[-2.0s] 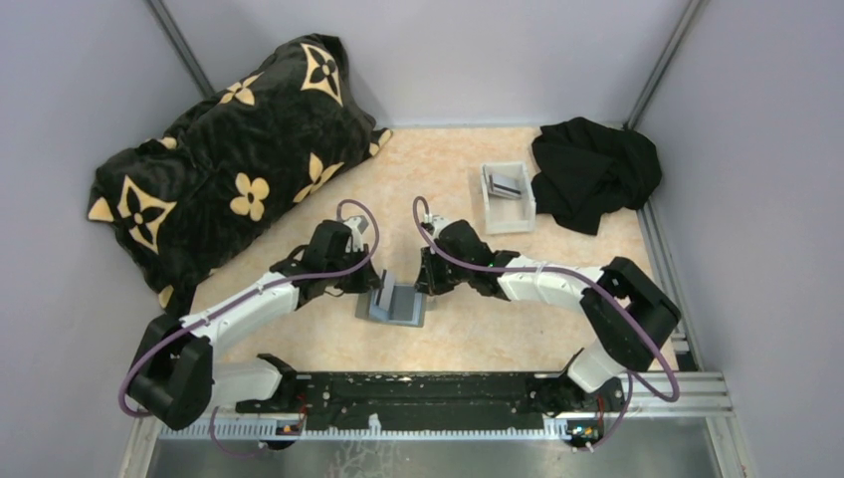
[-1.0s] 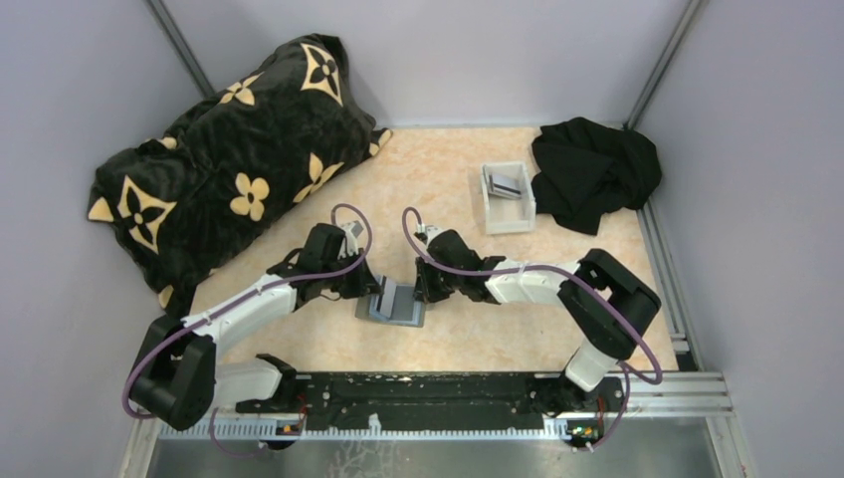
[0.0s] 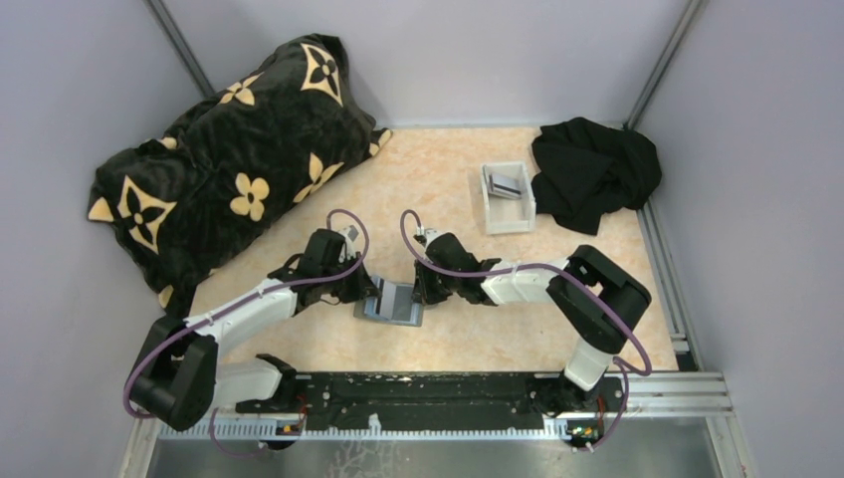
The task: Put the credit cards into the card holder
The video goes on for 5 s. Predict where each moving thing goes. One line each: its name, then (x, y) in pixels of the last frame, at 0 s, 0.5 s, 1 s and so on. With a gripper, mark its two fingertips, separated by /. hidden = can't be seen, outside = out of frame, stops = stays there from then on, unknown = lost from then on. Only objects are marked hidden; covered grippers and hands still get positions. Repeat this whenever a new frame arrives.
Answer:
silver credit card with black stripe: (386, 298) (386, 296) (386, 295) (384, 296) (383, 295) (383, 296) (384, 298) (387, 301) (391, 302) (399, 302) (403, 304)
robot's left gripper: (379, 292)/(379, 292) (379, 289)/(379, 289) (379, 291)/(379, 291) (377, 291)/(377, 291) (374, 290)/(374, 290) (371, 289)/(371, 289) (378, 295)/(378, 295) (379, 299)/(379, 299) (384, 301)/(384, 301) (393, 301)/(393, 301) (387, 306)/(399, 305)

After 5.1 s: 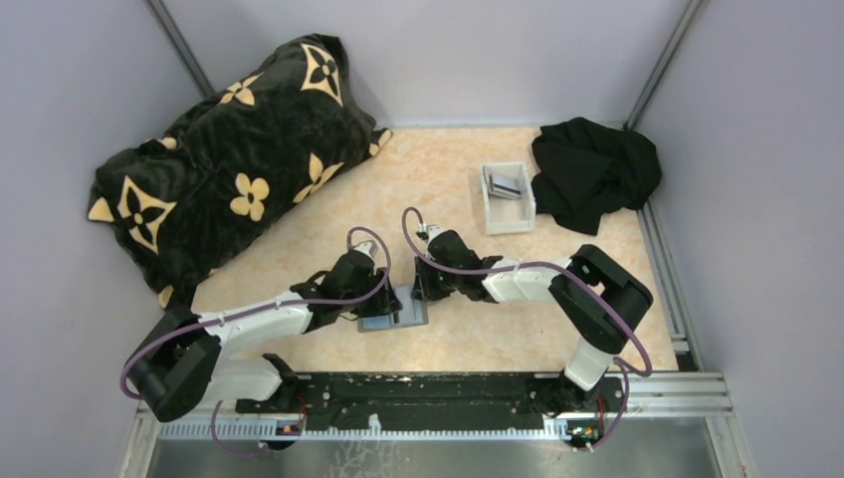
robot's left gripper: (386, 306)/(400, 304) (373, 292)/(393, 289) (351, 294)/(374, 286) (341, 309)/(365, 298) (351, 299)/(370, 291) (354, 303)/(373, 296) (353, 301)/(373, 294) (362, 301)/(379, 296) (369, 295)/(384, 291) (380, 294)/(394, 291) (393, 291)/(403, 289)

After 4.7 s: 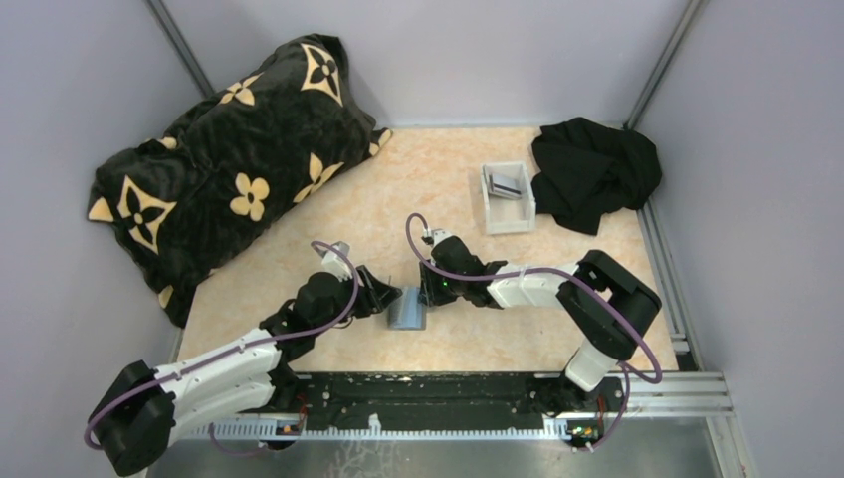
robot's left gripper: (387, 293)/(400, 290) (395, 295)/(403, 294) (403, 299)/(403, 299) (406, 307)/(406, 307) (408, 312)/(408, 312) (411, 316)/(411, 316) (412, 315)/(412, 315) stops
robot's right gripper: (419, 298)/(426, 296) (419, 298)/(426, 296) (420, 297)/(426, 296) (421, 296)/(427, 295) (421, 296)/(428, 294) (423, 294)/(429, 292) (433, 295)/(441, 293) stops

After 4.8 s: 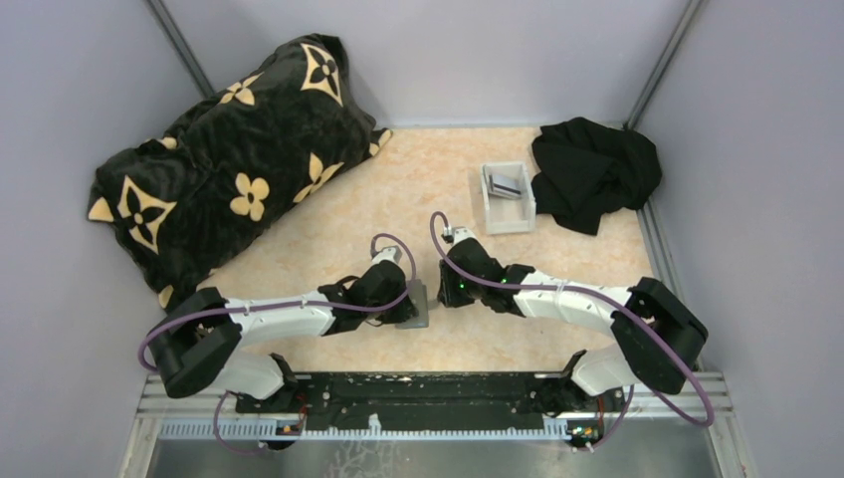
robot's left gripper: (416, 312)/(416, 312) (416, 312)/(416, 312) (416, 312)/(416, 312) (407, 312)/(410, 311) (389, 305)/(399, 304) (384, 310)/(393, 308) (391, 312)/(401, 310) stops
robot's right gripper: (439, 296)/(443, 295) (438, 298)/(441, 297) (440, 298)/(440, 298) (440, 299)/(440, 299) (440, 299)/(440, 299) (437, 295)/(437, 295) (434, 295)/(434, 295) (423, 295)/(423, 295) (417, 296)/(418, 296) stops

